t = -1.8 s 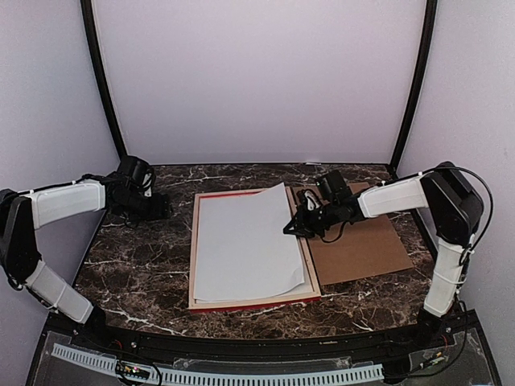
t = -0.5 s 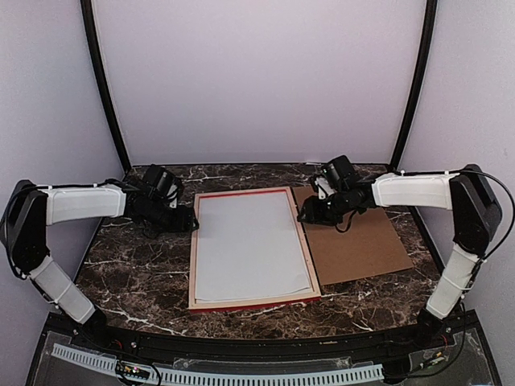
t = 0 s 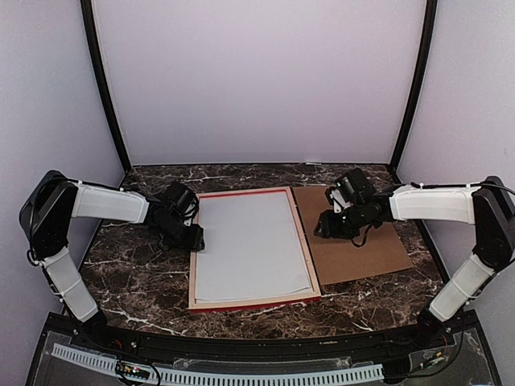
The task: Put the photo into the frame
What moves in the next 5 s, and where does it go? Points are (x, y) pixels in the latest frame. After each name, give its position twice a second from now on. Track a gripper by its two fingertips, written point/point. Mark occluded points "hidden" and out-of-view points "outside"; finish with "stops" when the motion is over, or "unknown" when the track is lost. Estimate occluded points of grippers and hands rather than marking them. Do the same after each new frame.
white photo sheet: (248, 241) (248, 241) (248, 241) (248, 241) (248, 241) (243, 242) (238, 243) (235, 244) stops
red-edged wooden picture frame: (248, 240) (248, 240) (248, 240) (248, 240) (248, 240) (243, 241) (238, 243) (235, 243) stops
robot's left gripper: (188, 245)/(203, 246) (187, 245)/(203, 247) (190, 246)/(201, 247) (185, 242)/(204, 244) (186, 240)/(201, 241) (188, 245)/(199, 246) (186, 242)/(192, 243) (169, 237)/(184, 238) (181, 215)/(203, 215) (225, 222)/(246, 223) (287, 237)/(308, 242)
robot's right gripper: (315, 232)/(329, 233) (318, 240)/(331, 241) (318, 241)/(332, 242) (318, 243)/(331, 244) (318, 244)/(332, 245) (318, 244)/(332, 245) (321, 243)/(336, 244) (360, 228)/(379, 231) (381, 229)/(401, 235) (383, 232)/(400, 238) (385, 232)/(400, 242)

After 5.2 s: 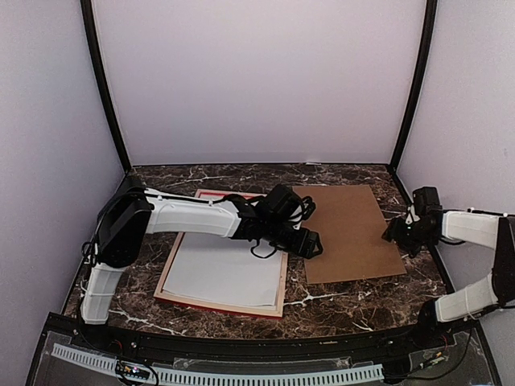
white photo sheet: (233, 244) (229, 243) (218, 240) (210, 239) (210, 239) (208, 239) (206, 238) stops
red-edged wooden picture frame: (233, 244) (229, 242) (218, 240) (210, 239) (210, 239) (208, 239) (206, 238) stops
brown backing board: (344, 230) (344, 230) (344, 230) (341, 231) (336, 234) (333, 233) (332, 231) (331, 229) (332, 225) (338, 214) (346, 206)
robot's left gripper: (299, 245)/(320, 250) (294, 245)/(316, 251) (277, 232)/(299, 235) (289, 233)/(309, 234) (290, 238)/(309, 237) (280, 239)/(298, 236) (276, 238)/(294, 234) (279, 240)/(298, 237) (279, 241)/(299, 239) (248, 193)/(271, 194) (241, 195)/(265, 196)
robot's right gripper: (383, 235)/(400, 245) (381, 227)/(398, 236) (377, 223)/(394, 231) (373, 221)/(389, 228) (372, 227)/(384, 236) (371, 227)/(377, 233) (371, 217)/(374, 221) (367, 216)/(368, 219) (369, 216)/(369, 216) (376, 198)/(376, 198) (376, 174)/(376, 174)

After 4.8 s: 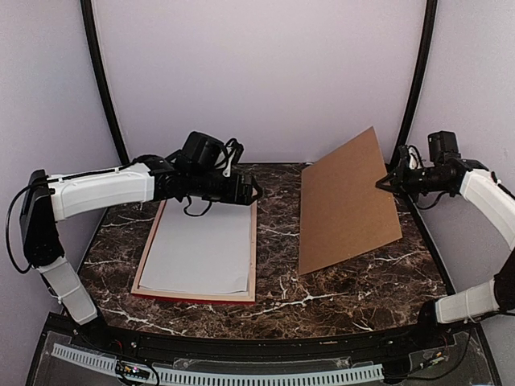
brown backing board: (344, 204) (349, 207) (337, 219) (315, 236) (311, 240) stops
robot's left gripper: (238, 192)/(262, 194) (249, 201)/(272, 202) (264, 217)/(287, 217) (269, 220)/(292, 220) (274, 224)/(297, 225) (259, 233)/(283, 236) (248, 228)/(272, 232) (251, 234)/(275, 239) (261, 230)/(285, 237) (269, 232)/(294, 238) (267, 236)/(291, 243)
robot's right gripper: (377, 185)/(377, 185) (378, 183)/(378, 183) (370, 186)/(372, 187) (358, 188)/(360, 189) (351, 210)/(363, 216) (352, 223)/(366, 229) (355, 231)/(369, 237) stops

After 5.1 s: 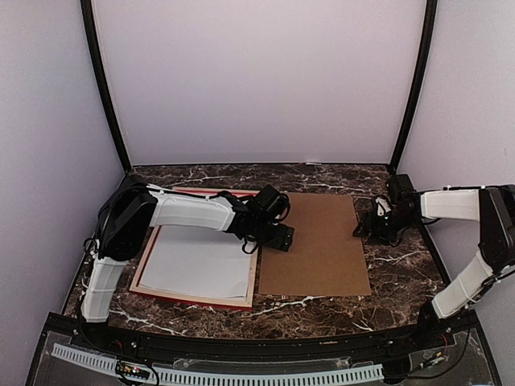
white photo sheet: (203, 240) (196, 239) (193, 239) (190, 239) stops
red-edged wooden picture frame: (203, 240) (196, 239) (193, 239) (190, 239) stops
brown backing board: (311, 240) (304, 239) (303, 239) (302, 239) (301, 238) (306, 233) (315, 219) (311, 214) (304, 211) (293, 211) (278, 212)
robot's left gripper: (265, 236)/(289, 242) (257, 234)/(282, 239) (252, 235)/(276, 238) (252, 235)/(276, 238) (254, 235)/(278, 235) (261, 238)/(284, 236) (270, 241)/(292, 239) (273, 248)/(295, 247) (273, 209)/(296, 207) (274, 168)/(298, 162) (269, 166)/(293, 161)
robot's right gripper: (354, 234)/(368, 240) (351, 239)/(365, 245) (350, 237)/(363, 243) (343, 235)/(355, 242) (341, 235)/(351, 244) (337, 216)/(341, 224) (331, 186)/(335, 198) (324, 177)/(328, 189) (312, 172)/(316, 185) (298, 174)/(303, 187) (286, 180)/(291, 192)

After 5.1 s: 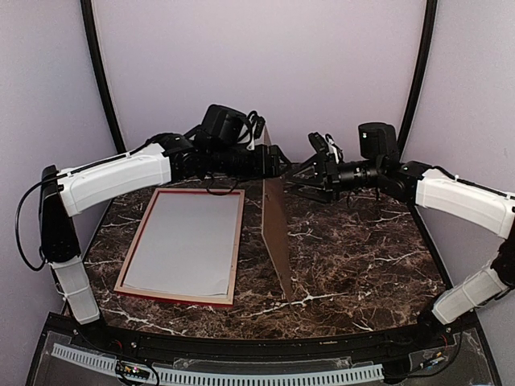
white photo sheet: (188, 239) (188, 239) (188, 239) (188, 239) (188, 239) (188, 239) (188, 239) (191, 239) (221, 243) (239, 247) (247, 243)
red-edged wooden picture frame: (188, 239) (188, 239) (188, 239) (188, 239) (188, 239) (188, 239) (188, 239) (191, 239) (221, 243) (239, 247) (247, 243)
brown backing board: (274, 212) (280, 225) (283, 236) (262, 231) (210, 202) (164, 178) (155, 172) (156, 178) (175, 202) (210, 228) (213, 225)
robot's left gripper: (267, 170)/(290, 166) (262, 177)/(272, 176) (265, 189)/(267, 189) (244, 194)/(244, 194) (172, 157)/(172, 157) (120, 146)/(120, 145) (115, 140)/(115, 140) (116, 143)/(116, 142) (136, 170)/(136, 170) (167, 194)/(167, 194) (167, 192)/(167, 192)
robot's right gripper: (286, 179)/(291, 192) (288, 188)/(294, 200) (294, 196)/(300, 208) (307, 195)/(317, 205) (303, 212)/(321, 217) (254, 243)/(275, 244) (224, 248)/(243, 247) (234, 248)/(246, 247) (275, 248)/(284, 248) (294, 249)/(300, 249) (305, 245)/(310, 245)

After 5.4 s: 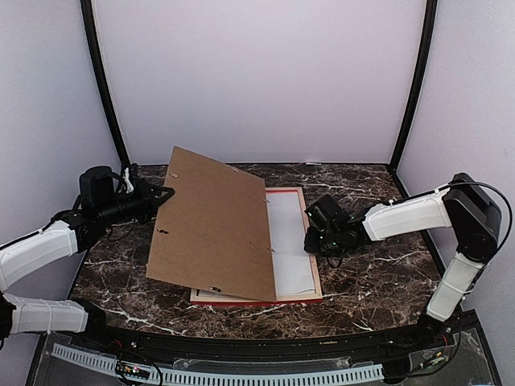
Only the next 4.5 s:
brown backing board: (216, 223) (237, 228) (248, 227) (252, 225) (254, 228) stops
robot's left gripper: (173, 192)/(173, 191) (197, 197)/(197, 196) (209, 200)/(209, 199) (212, 198)/(212, 197) (215, 201)/(215, 201) (217, 205)/(217, 204) stops
robot's right gripper: (309, 247)/(314, 248) (311, 232)/(325, 236) (331, 224)/(346, 227) (332, 228)/(346, 231) (332, 231)/(346, 234) (331, 235)/(345, 238) (331, 235)/(345, 238) (329, 236)/(343, 239) (327, 239)/(340, 242) (325, 240)/(339, 243)

